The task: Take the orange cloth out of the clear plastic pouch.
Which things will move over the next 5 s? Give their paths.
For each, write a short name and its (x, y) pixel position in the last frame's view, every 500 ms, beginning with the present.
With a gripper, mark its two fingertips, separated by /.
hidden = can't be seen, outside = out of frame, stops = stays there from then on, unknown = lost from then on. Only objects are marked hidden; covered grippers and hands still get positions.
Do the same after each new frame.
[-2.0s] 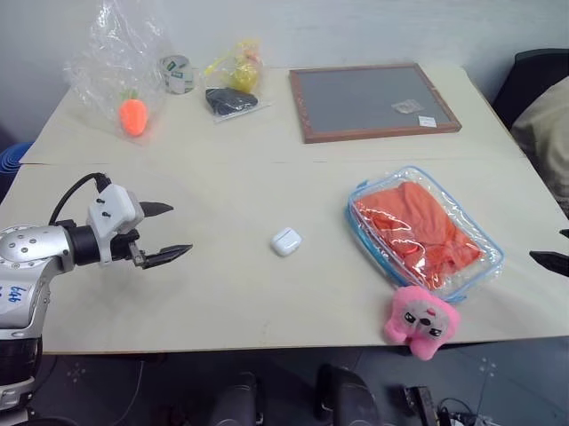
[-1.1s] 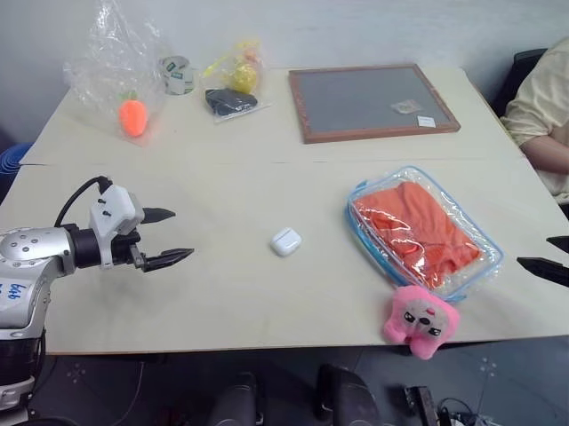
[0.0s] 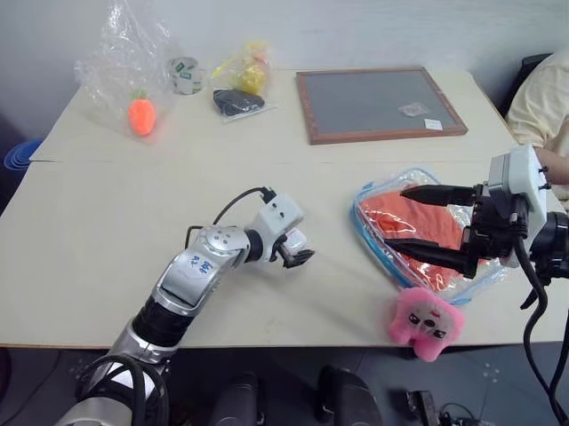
white earbuds case: (293, 241) (293, 241) (259, 228) (77, 258) (37, 273) hidden (39, 274) (39, 274) (39, 274) (39, 274) hidden
clear plastic pouch with blue trim: (422, 233) (422, 233) (422, 233) (422, 233) (422, 233) (422, 233) (422, 233) (435, 237) (430, 235) (423, 233) (421, 233)
orange cloth: (417, 232) (417, 232) (417, 232) (417, 232) (417, 232) (417, 232) (417, 232) (429, 235) (424, 234) (418, 232) (415, 231)
pink plush toy: (422, 321) (422, 321) (422, 321) (422, 321) (422, 321) (422, 321) (422, 321) (433, 326) (431, 324) (428, 322) (427, 321)
left gripper: (292, 224)/(315, 252) (288, 233)/(305, 249) (255, 220)/(272, 233) (71, 252)/(95, 255) (14, 259)/(40, 260) (205, 163)/(219, 209) (350, 188)/(331, 227) (378, 201)/(360, 231) (351, 194)/(340, 224) (317, 182)/(313, 215) (261, 198)/(261, 248)
right gripper: (399, 193)/(383, 241) (403, 200)/(385, 248) (386, 188)/(372, 242) (338, 182)/(331, 232) (333, 185)/(329, 232) (405, 196)/(390, 241) (461, 207)/(429, 248) (462, 207)/(425, 247) (434, 207)/(400, 247) (400, 205)/(370, 244) (366, 209)/(340, 241)

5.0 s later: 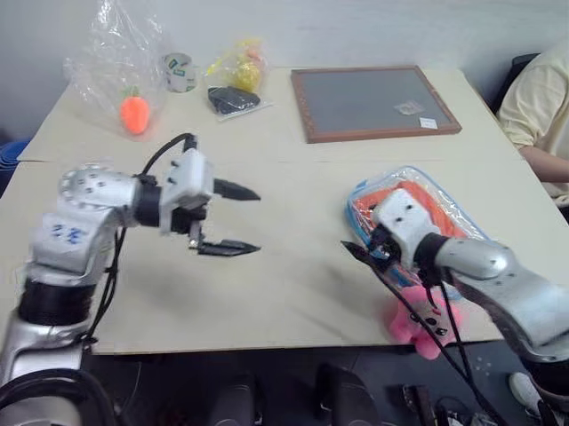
clear plastic pouch with blue trim: (421, 233) (408, 225) (346, 214) (293, 225) stops
orange cloth: (415, 231) (402, 225) (342, 214) (290, 225) stops
pink plush toy: (427, 321) (425, 316) (411, 293) (389, 270) (390, 269) (391, 269) (388, 272) (360, 288) (307, 288) (308, 288) (305, 291)
left gripper: (261, 198)/(261, 248) (259, 208)/(261, 259) (240, 227)/(244, 280) (224, 263)/(226, 325) (233, 258)/(233, 320) (241, 253)/(240, 314) (245, 250)/(244, 310) (243, 247)/(243, 306) (256, 251)/(254, 307) (300, 265)/(290, 315) (300, 284)/(296, 304)
right gripper: (366, 209)/(340, 241) (357, 221)/(341, 239) (312, 233)/(309, 238) (281, 261)/(281, 269) (335, 256)/(331, 275) (389, 252)/(380, 280) (403, 258)/(393, 274) (373, 279)/(369, 291) (324, 271)/(322, 295) (364, 227)/(366, 271) (359, 230)/(365, 251)

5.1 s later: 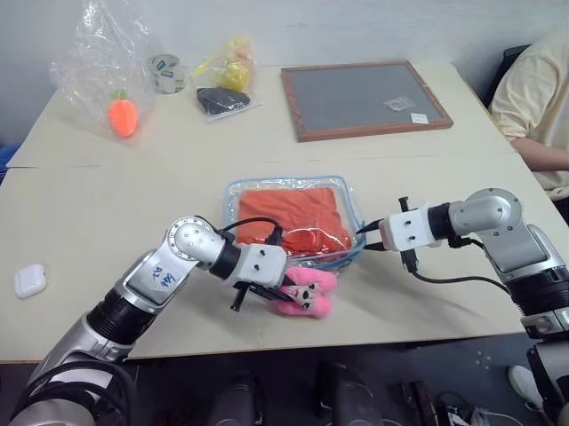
clear plastic pouch with blue trim: (294, 225) (293, 218) (298, 216) (297, 214) (301, 214) (303, 214) (310, 212) stops
orange cloth: (293, 223) (291, 217) (295, 214) (294, 212) (299, 212) (300, 212) (306, 210) (306, 210) (306, 209) (304, 207) (321, 226)
pink plush toy: (304, 292) (255, 284) (160, 253) (165, 254) (171, 251) (174, 254) (182, 253) (192, 251) (201, 250) (207, 250) (226, 245)
left gripper: (298, 288)/(296, 301) (249, 284)/(250, 293) (147, 251)/(152, 258) (154, 237)/(166, 262) (190, 215)/(198, 264) (267, 219)/(267, 247) (274, 231)/(274, 237) (282, 221)/(284, 226) (288, 213)/(291, 217) (290, 207)/(295, 211) (287, 189)/(290, 194)
right gripper: (356, 233)/(363, 248) (357, 238)/(360, 241) (361, 238)/(364, 241) (360, 234)/(364, 257) (364, 223)/(364, 271) (358, 233)/(355, 281) (353, 232)/(349, 277) (334, 229)/(328, 258) (318, 225)/(314, 242) (308, 223)/(308, 233) (326, 231)/(321, 241)

